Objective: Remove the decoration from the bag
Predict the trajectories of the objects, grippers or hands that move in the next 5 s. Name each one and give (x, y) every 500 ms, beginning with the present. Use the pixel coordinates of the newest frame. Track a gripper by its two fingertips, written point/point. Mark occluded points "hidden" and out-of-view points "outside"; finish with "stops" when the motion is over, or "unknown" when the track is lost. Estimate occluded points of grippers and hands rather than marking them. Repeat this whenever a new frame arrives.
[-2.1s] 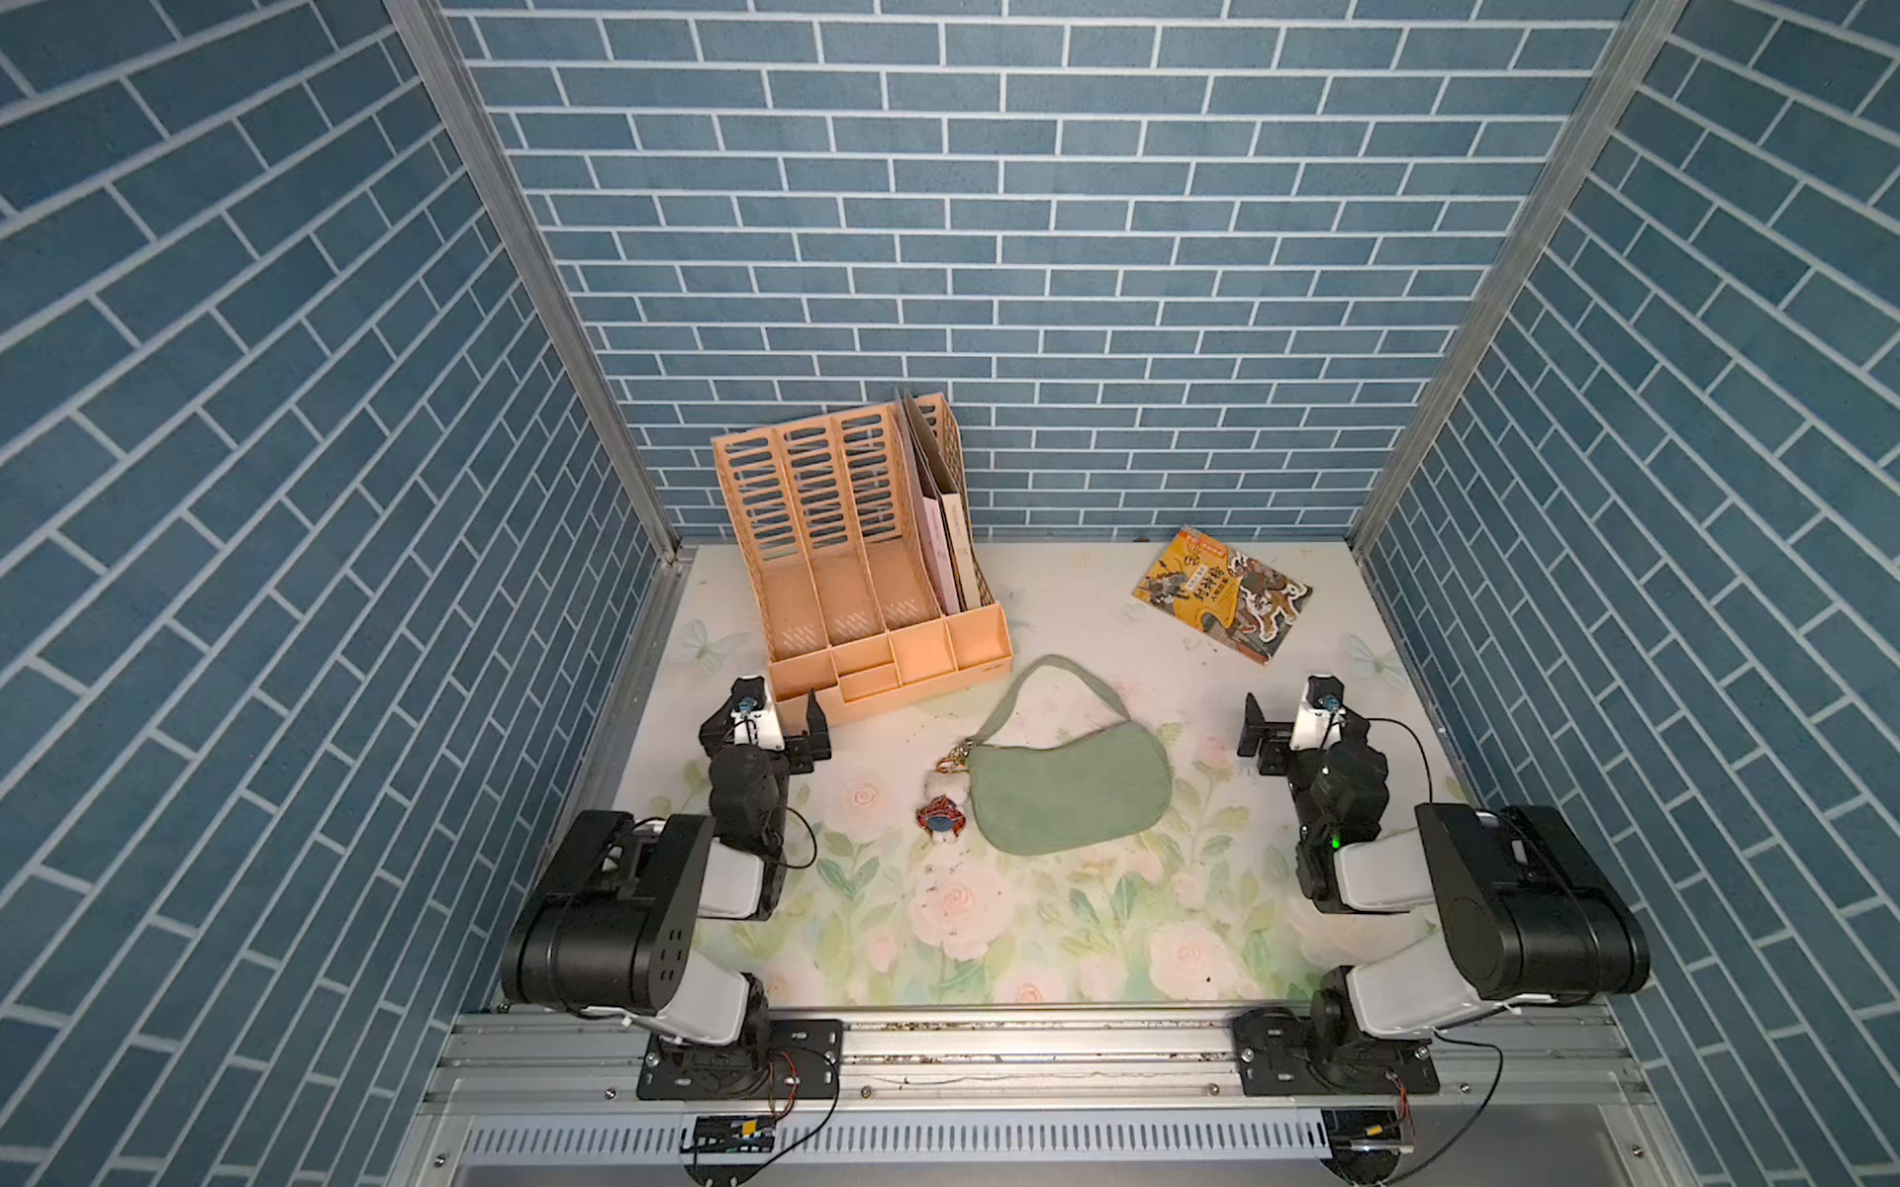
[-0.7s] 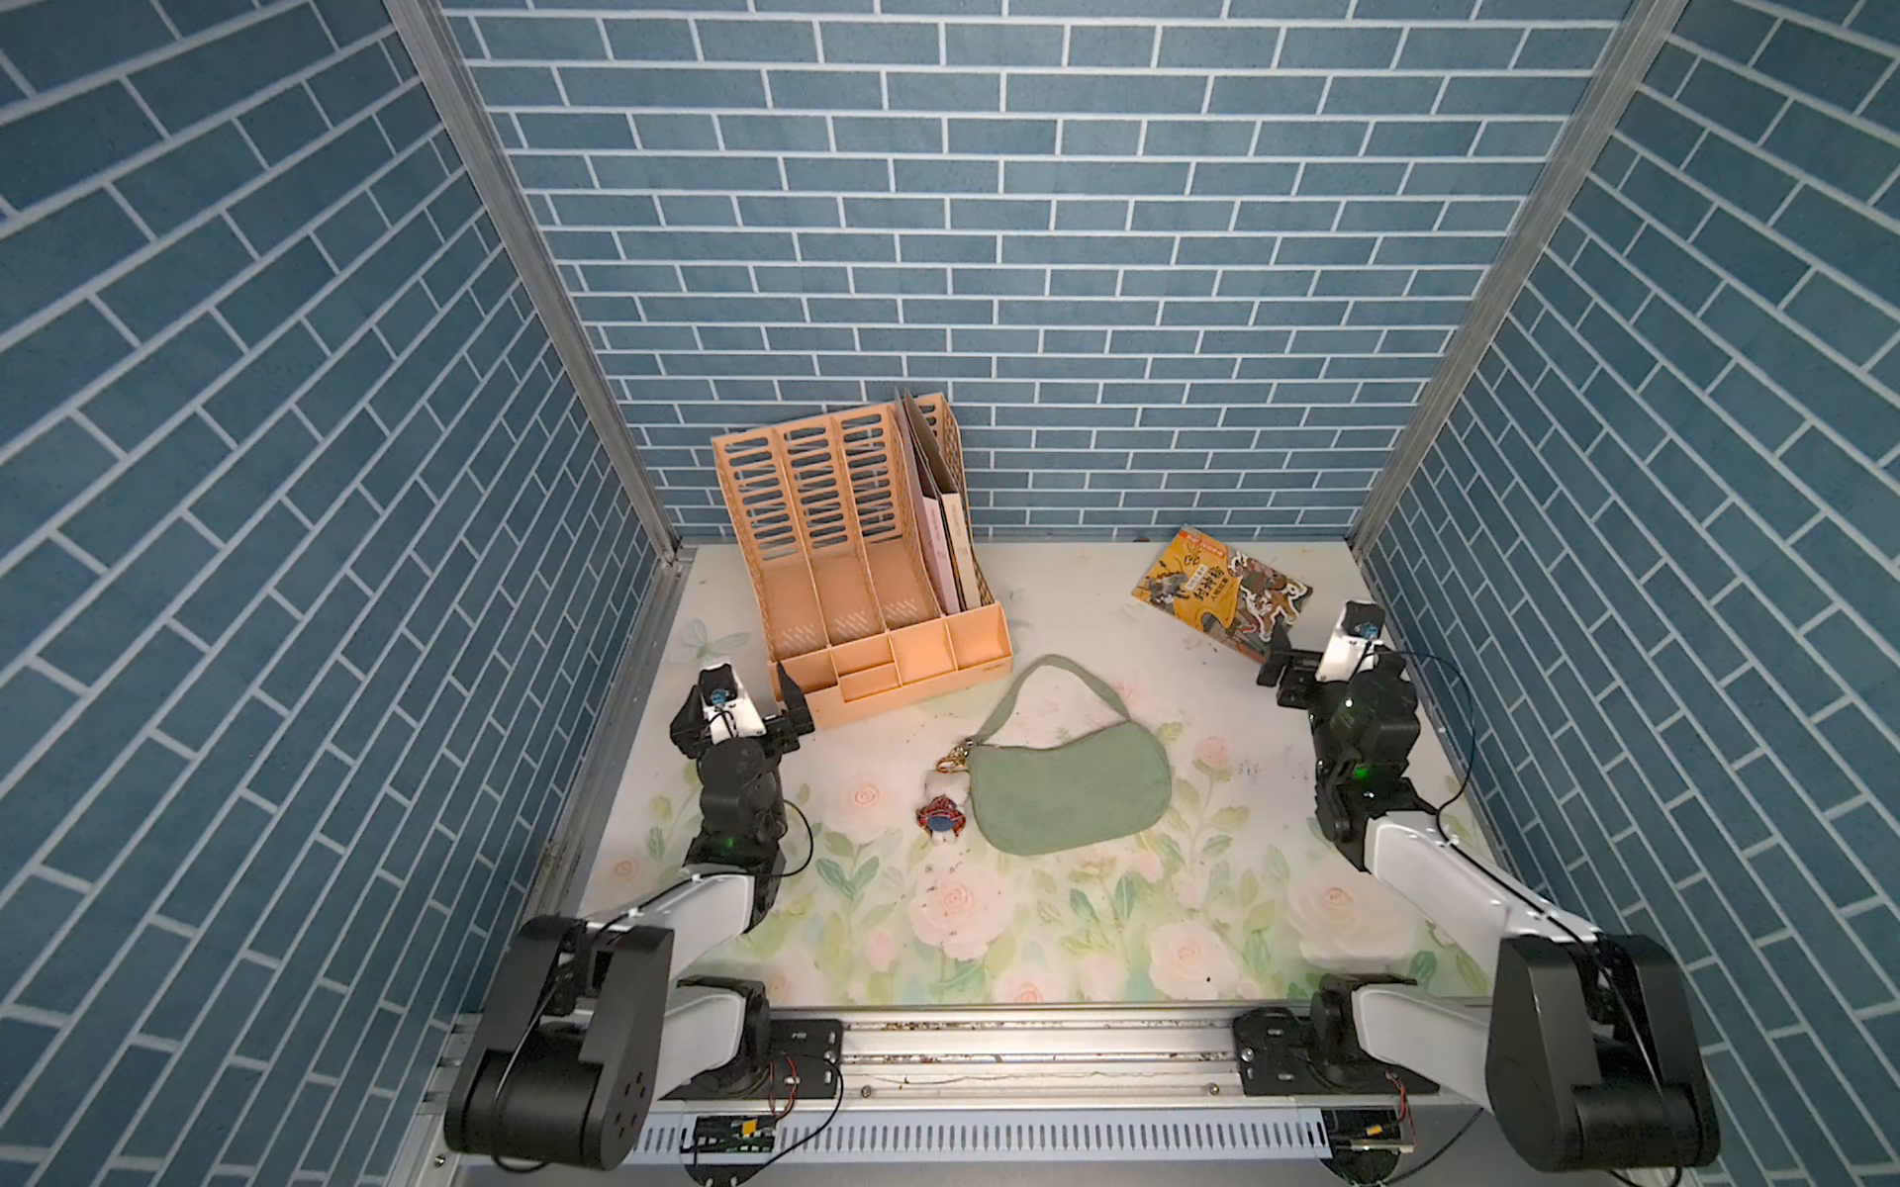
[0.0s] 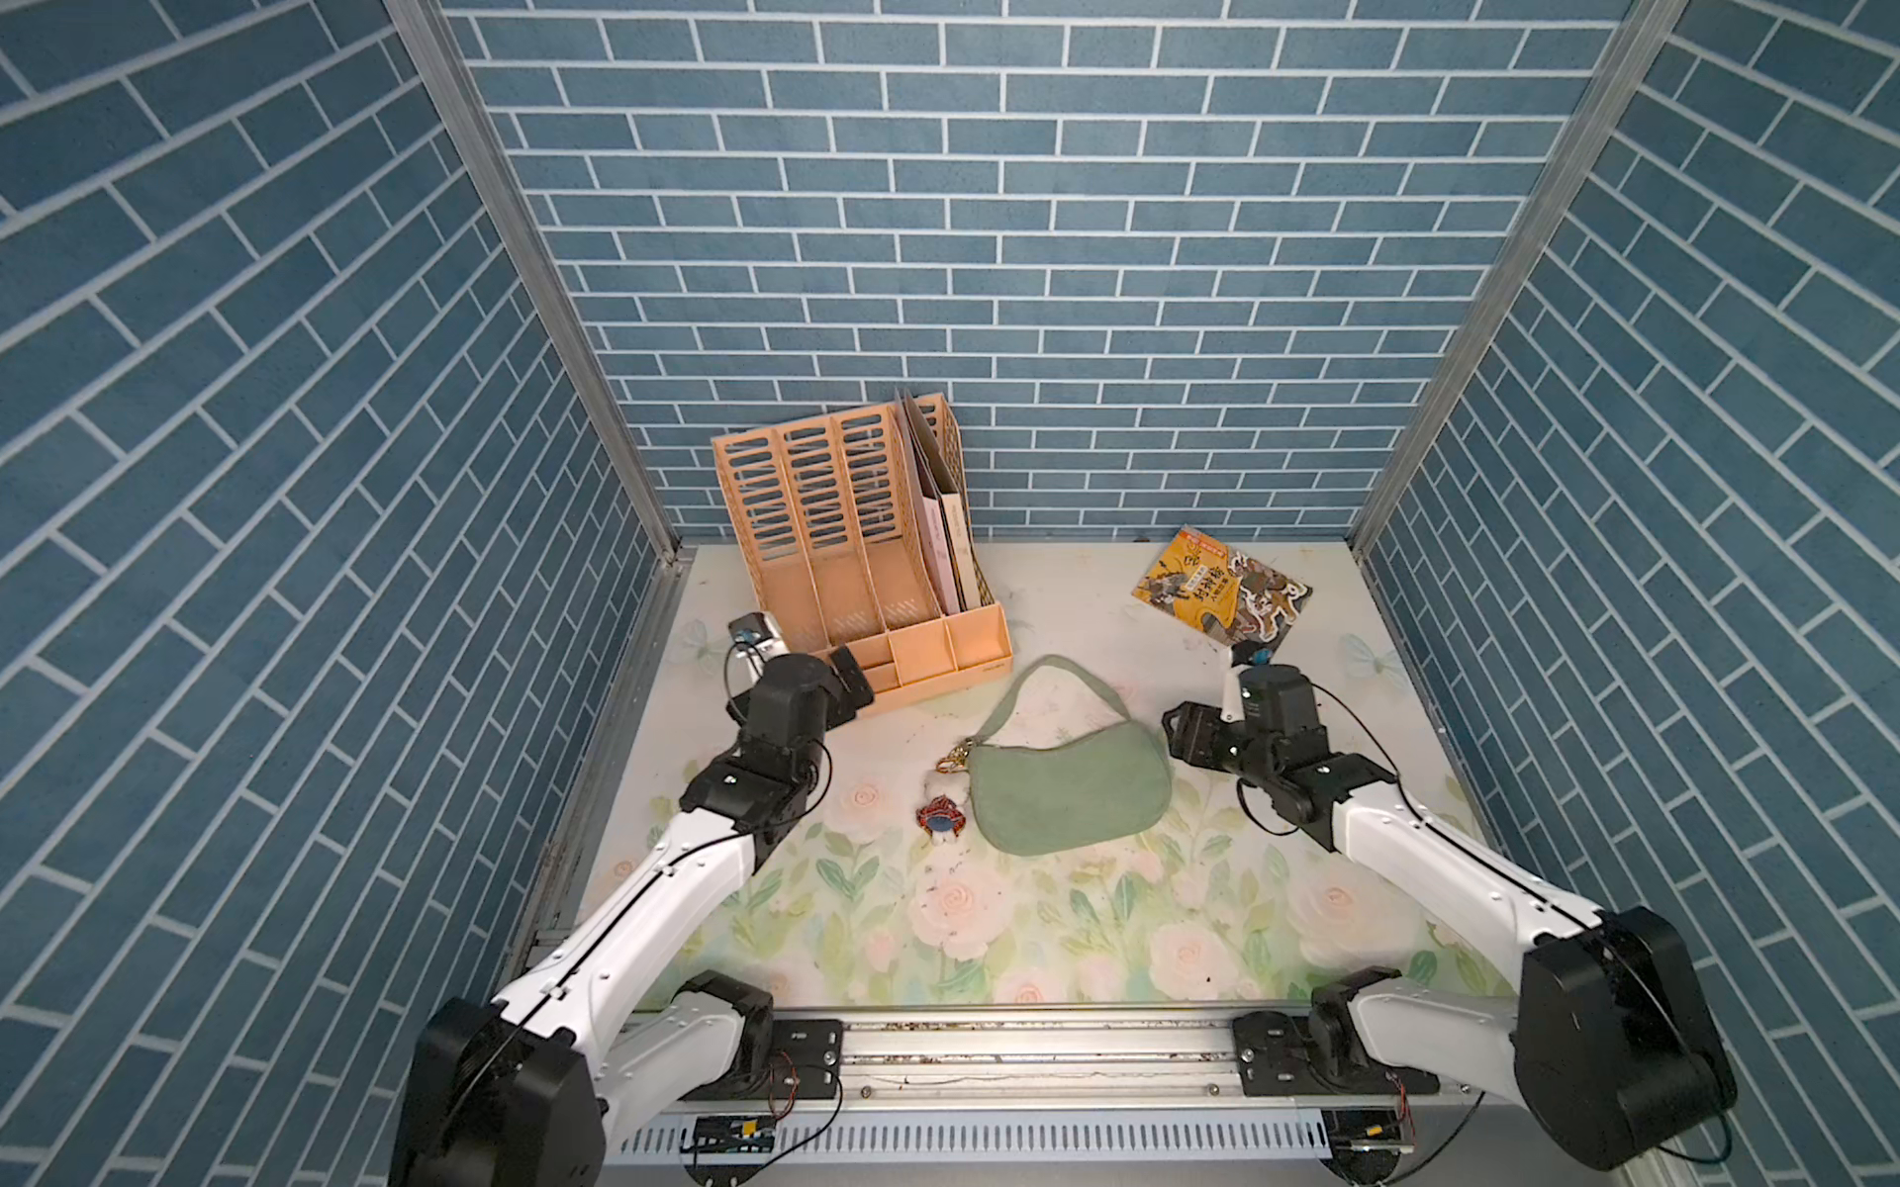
green shoulder bag: (1069, 775) (1069, 775) (1069, 775) (1069, 775) (1069, 775) (1069, 774) (1054, 755) (1044, 725) (1040, 712) (1036, 697) (1011, 685)
red and white doll keychain: (941, 804) (941, 804) (941, 804) (941, 804) (941, 804) (941, 804) (934, 802) (923, 806) (921, 803) (936, 766) (990, 735)
robot's left gripper: (772, 683)/(845, 652) (906, 716)/(978, 701) (909, 724)/(981, 706) (904, 722)/(973, 706) (908, 703)/(972, 688) (911, 698)/(972, 690) (932, 651)/(1000, 669) (925, 652)/(989, 679) (929, 669)/(976, 690) (958, 675)/(963, 678) (983, 623)/(988, 623)
robot's right gripper: (1166, 717)/(1209, 726) (1083, 646)/(1126, 644) (1056, 651)/(1088, 645) (1057, 661)/(1079, 655) (1046, 660)/(1077, 649) (1054, 670)/(1056, 669) (1025, 617)/(1027, 616) (1023, 612)/(1025, 610) (1017, 603)/(1019, 602) (1022, 577)/(1026, 573) (1108, 534)/(1118, 523)

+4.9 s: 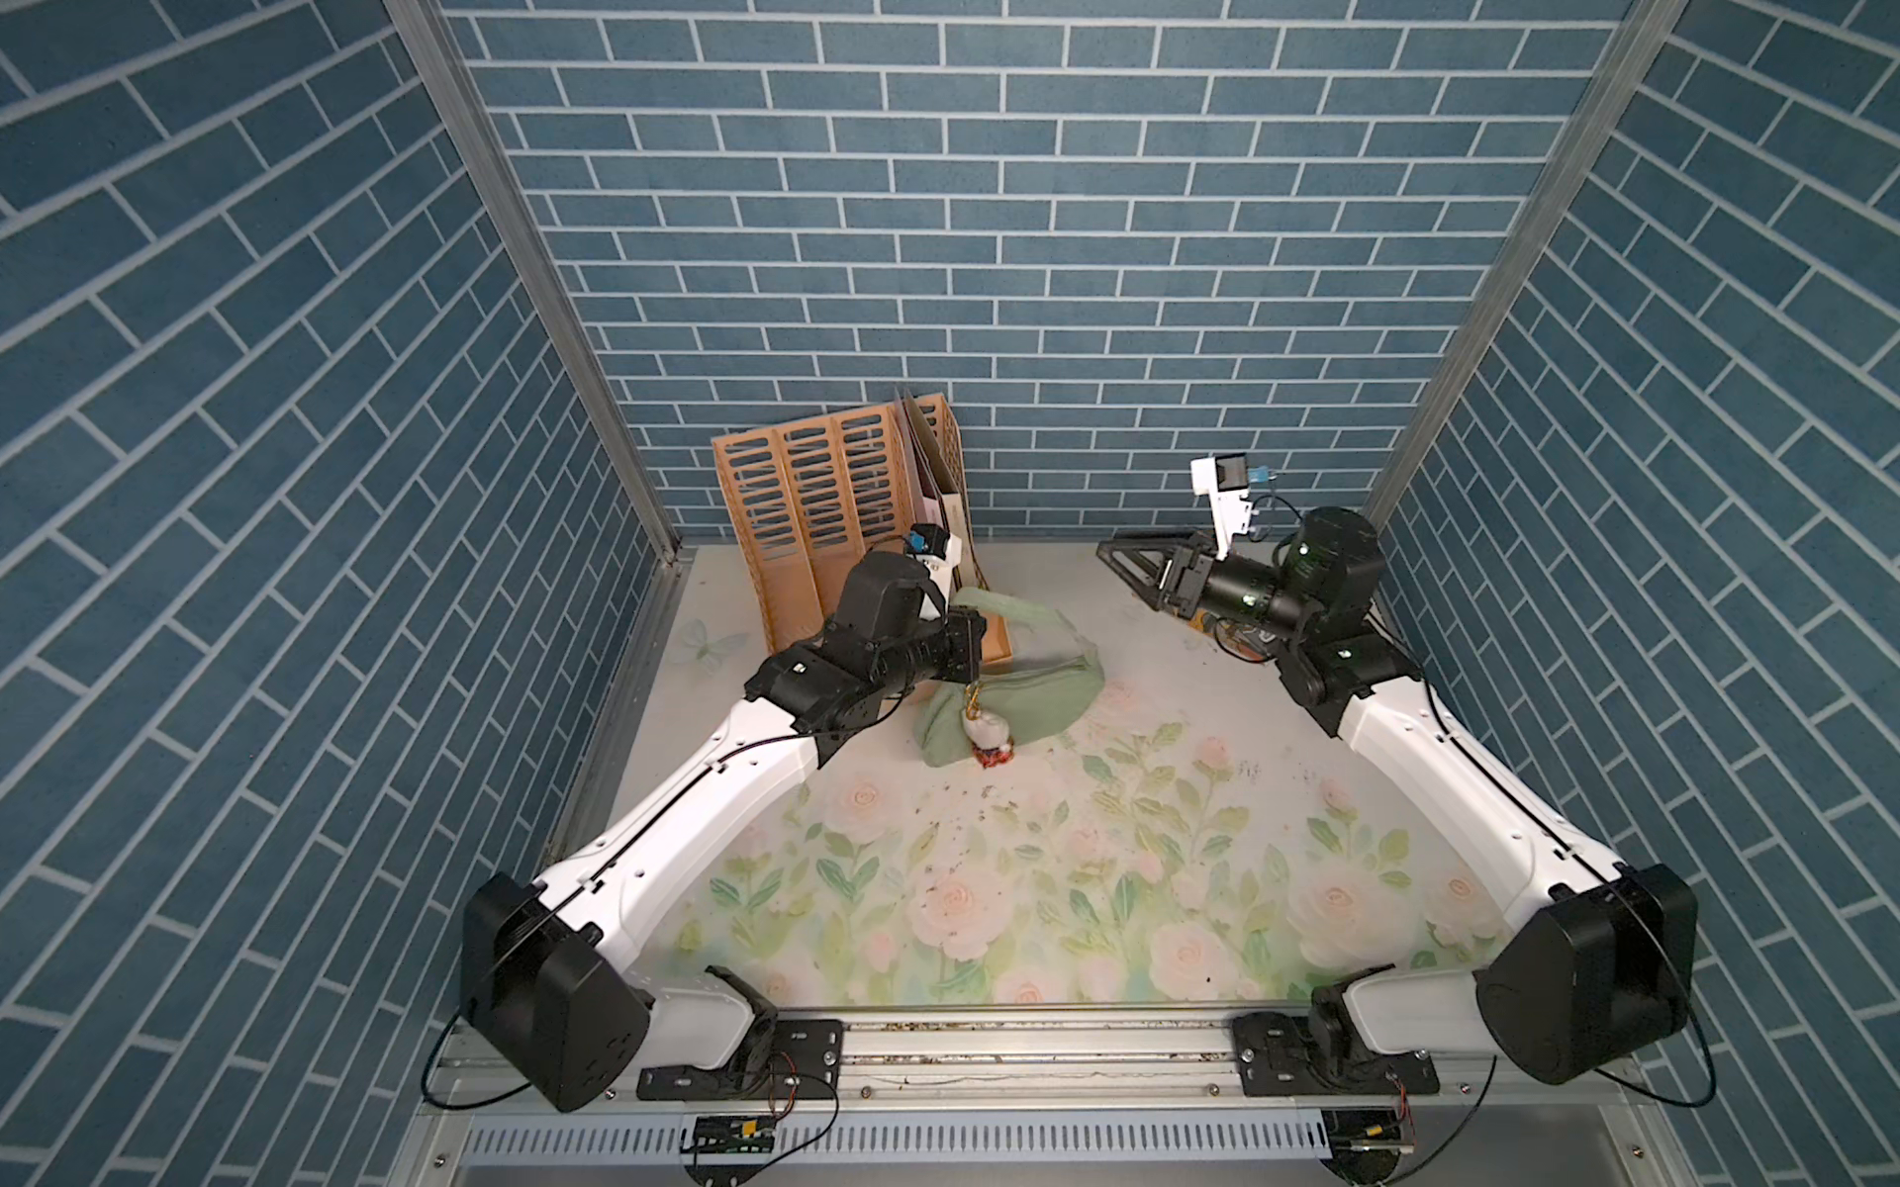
green shoulder bag: (1012, 683) (1003, 694) (986, 671) (1001, 691) (998, 686) (1000, 693) (1001, 712) (998, 728) (1007, 735) (1007, 748) (995, 753)
red and white doll keychain: (989, 733) (997, 742) (1015, 688) (1036, 697) (1029, 702) (1032, 703) (1035, 703) (1038, 708) (1041, 712) (1040, 726) (1030, 735)
robot's left gripper: (979, 624)/(985, 625) (999, 608)/(1004, 608) (1008, 572)/(1012, 571) (1034, 573)/(1039, 572) (1044, 573)/(1048, 573) (1046, 579)/(1051, 580) (977, 608)/(1014, 624) (983, 634)/(1011, 658) (1008, 650)/(1015, 659) (1009, 660)/(1012, 666) (997, 671)/(999, 677)
robot's right gripper: (1096, 548)/(1110, 538) (1111, 554)/(1106, 539) (1022, 654)/(1033, 636) (1013, 671)/(1026, 654) (1013, 661)/(1020, 647) (1016, 641)/(1016, 640) (1015, 635)/(1016, 633) (1014, 642)/(1015, 641) (1015, 645)/(1016, 644) (1012, 654)/(1015, 647) (1038, 697)/(1042, 678)

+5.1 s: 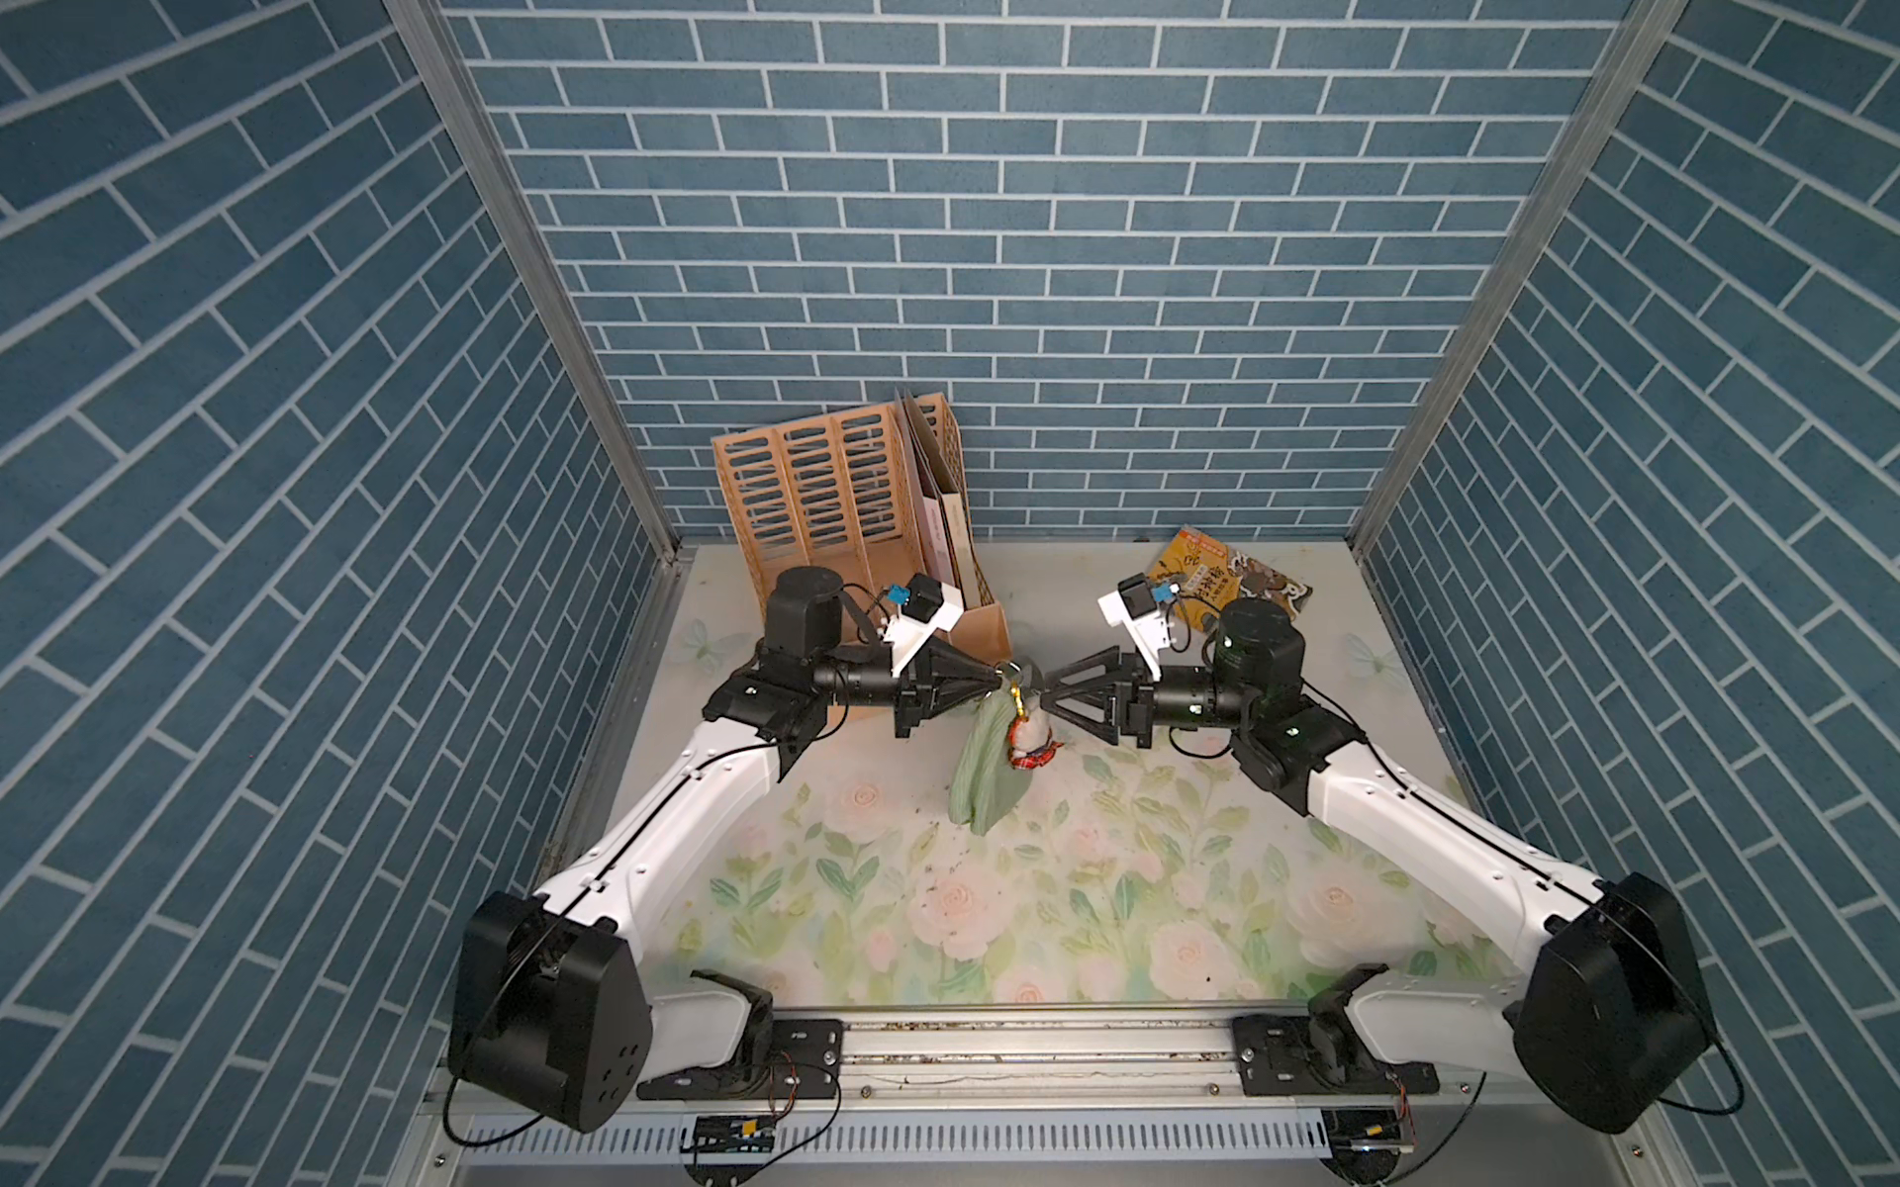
robot's right gripper: (1041, 701)/(1044, 682) (1029, 710)/(1031, 688) (1019, 724)/(1019, 704) (1015, 723)/(1015, 707) (1014, 717)/(1015, 704) (1014, 711)/(1015, 703) (1017, 704)/(1020, 698) (1011, 688)/(1014, 684) (1011, 672)/(1015, 671) stops

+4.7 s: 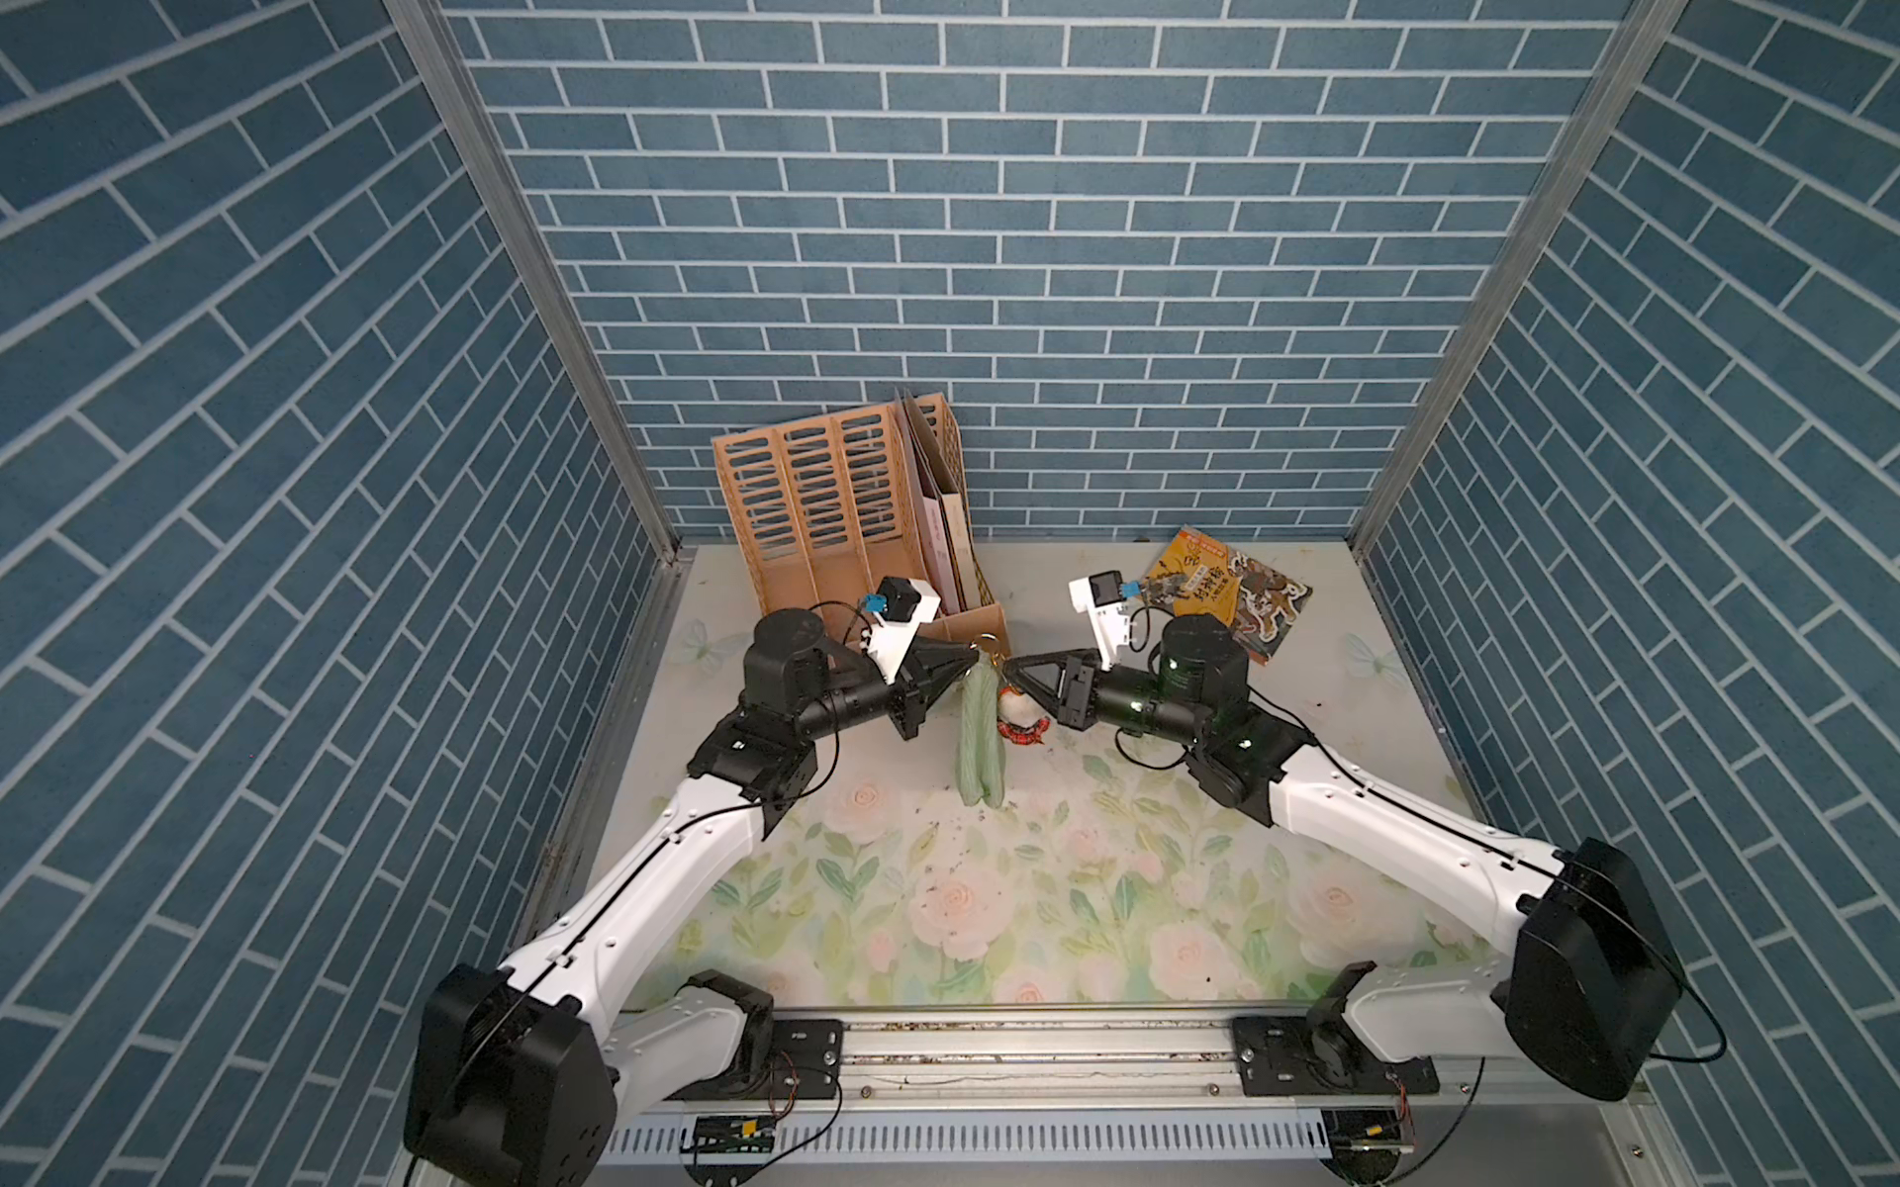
green shoulder bag: (983, 733) (983, 733) (983, 739) (983, 745) (986, 756) (993, 770) stops
robot's left gripper: (973, 650)/(977, 655) (974, 651)/(978, 656) (975, 651)/(979, 656) (974, 671)/(978, 675) (962, 700)/(967, 702) (958, 679)/(982, 687) (980, 640)/(1011, 645) (1010, 644)/(1036, 643) (1017, 649)/(1039, 647) (1030, 653)/(1038, 652) (1035, 652)/(1038, 652)
robot's right gripper: (1004, 668)/(1008, 667) (999, 661)/(1003, 660) (1004, 647)/(1006, 648) (1018, 642)/(1021, 643) (1036, 643)/(1040, 643) (1044, 667)/(1048, 666) stops

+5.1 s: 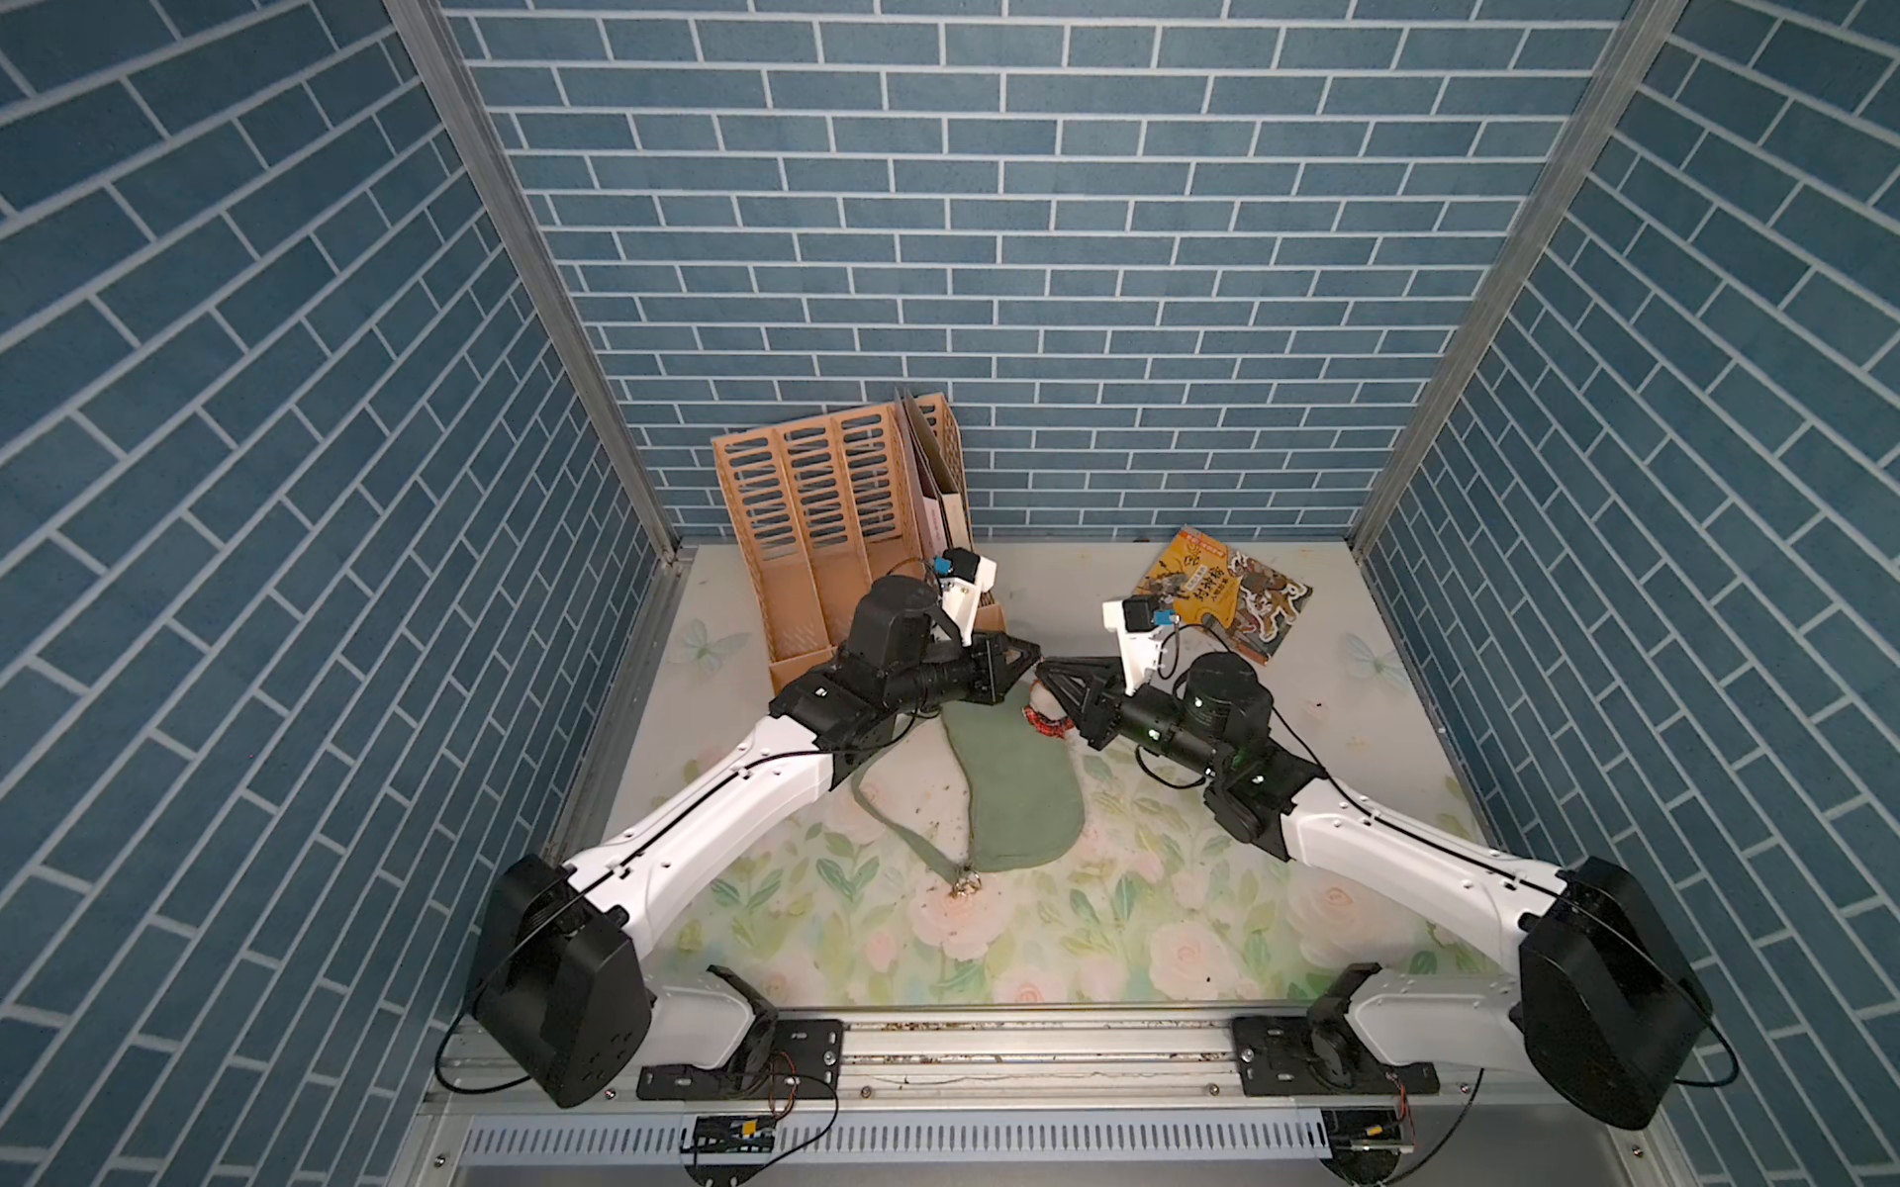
red and white doll keychain: (1048, 703) (1057, 712) (1063, 718) (1078, 733) (1141, 785) (1155, 790) (1143, 766) stops
robot's left gripper: (1036, 652)/(1039, 652) (1042, 660)/(1046, 661) (1045, 665)/(1048, 667) (1067, 679)/(1070, 681) (1183, 773)/(1185, 776) (1154, 732)/(1157, 734) (1148, 696)/(1162, 705) (1084, 671)/(1108, 683) (1020, 753)/(1047, 764) (998, 768)/(1026, 776) (983, 753)/(1012, 758)
robot's right gripper: (1037, 669)/(1044, 664) (1042, 670)/(1056, 662) (1051, 655)/(1062, 650) (1109, 646)/(1121, 650) (1189, 640)/(1203, 652) (1201, 649)/(1216, 663) (1193, 663)/(1209, 677) (1117, 685)/(1137, 693) (1043, 704)/(1063, 707) (1033, 721)/(1043, 722) (1028, 756)/(1043, 764)

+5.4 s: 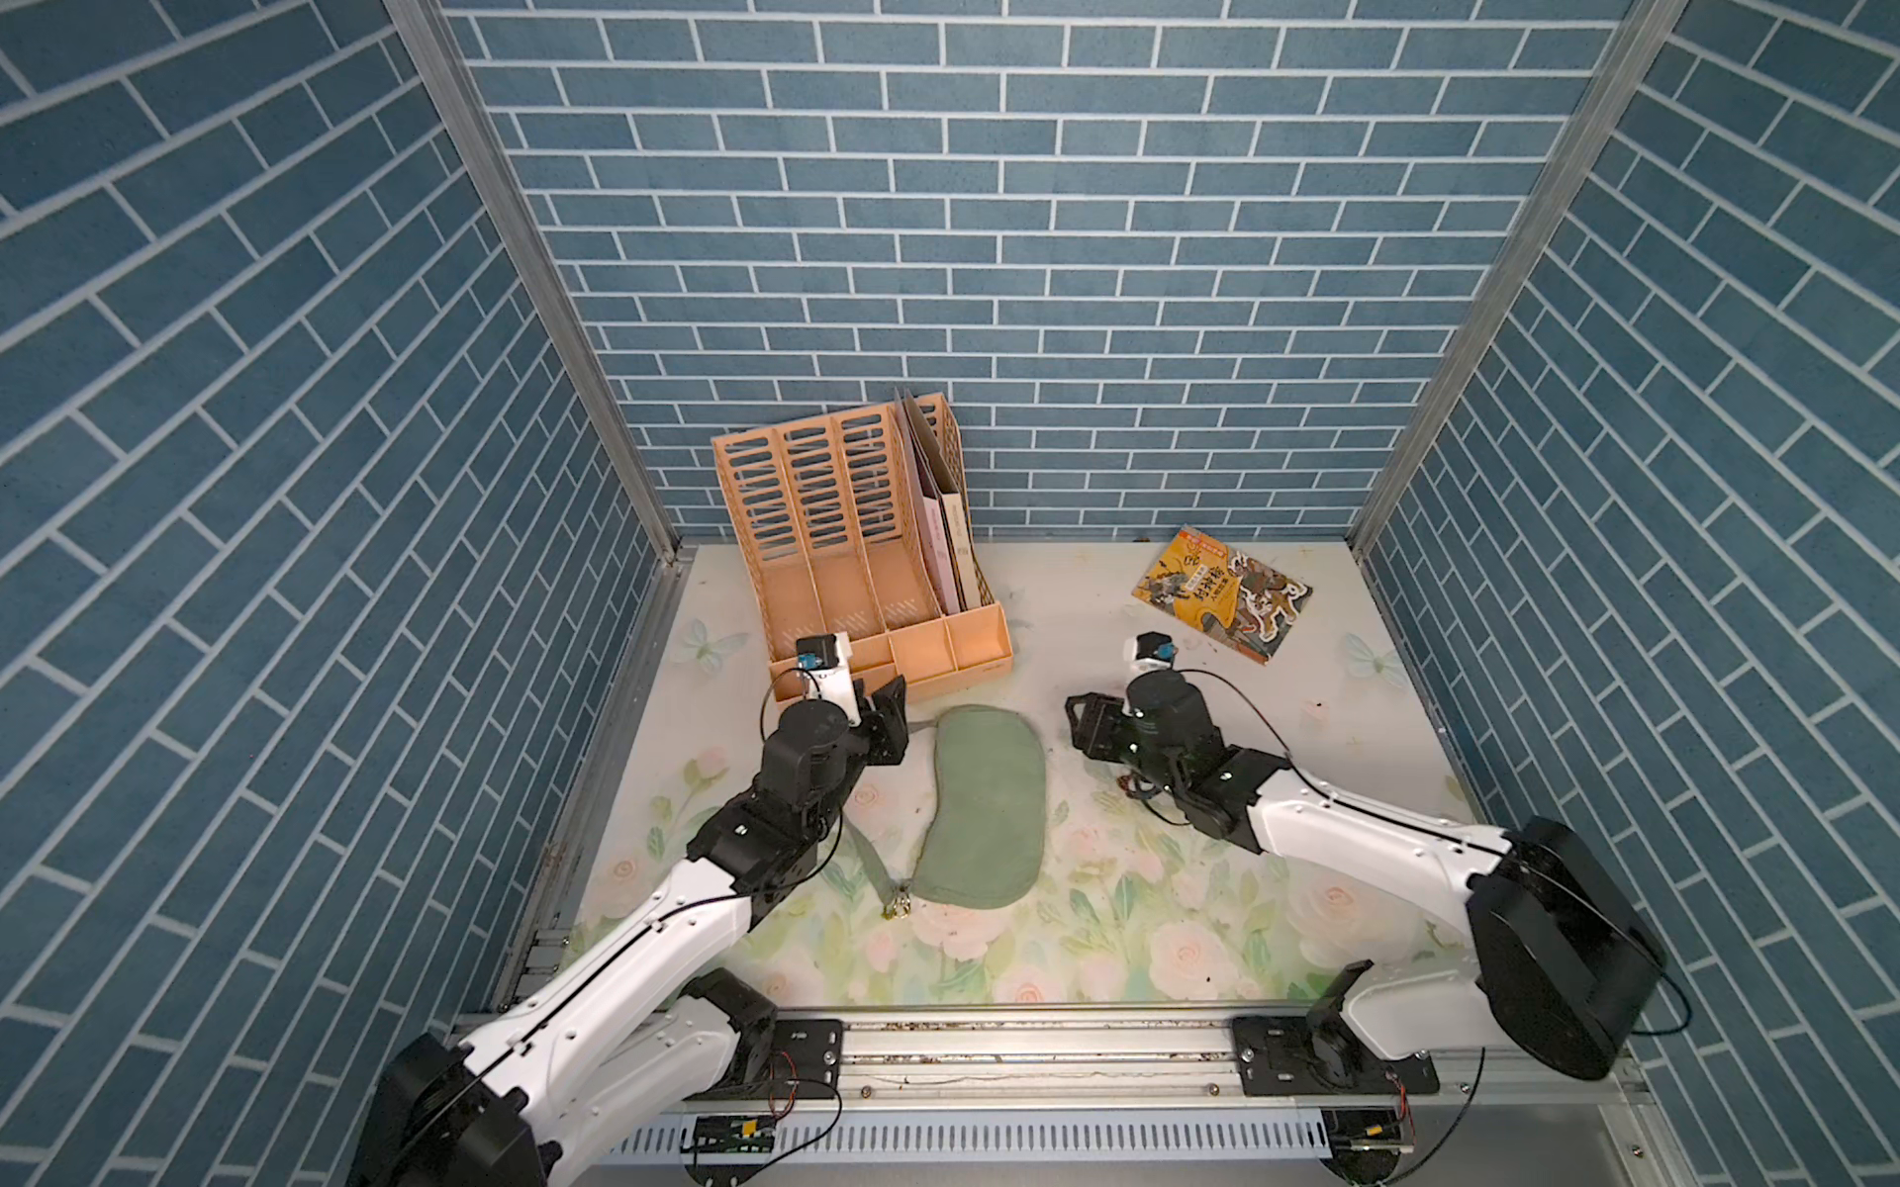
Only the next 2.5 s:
robot's left gripper: (864, 684)/(904, 682) (708, 724)/(762, 704) (722, 710)/(777, 696) (709, 708)/(785, 691) stops
robot's right gripper: (1070, 702)/(1106, 709) (1279, 679)/(1356, 698) (1289, 708)/(1368, 729) (1274, 700)/(1352, 713) stops

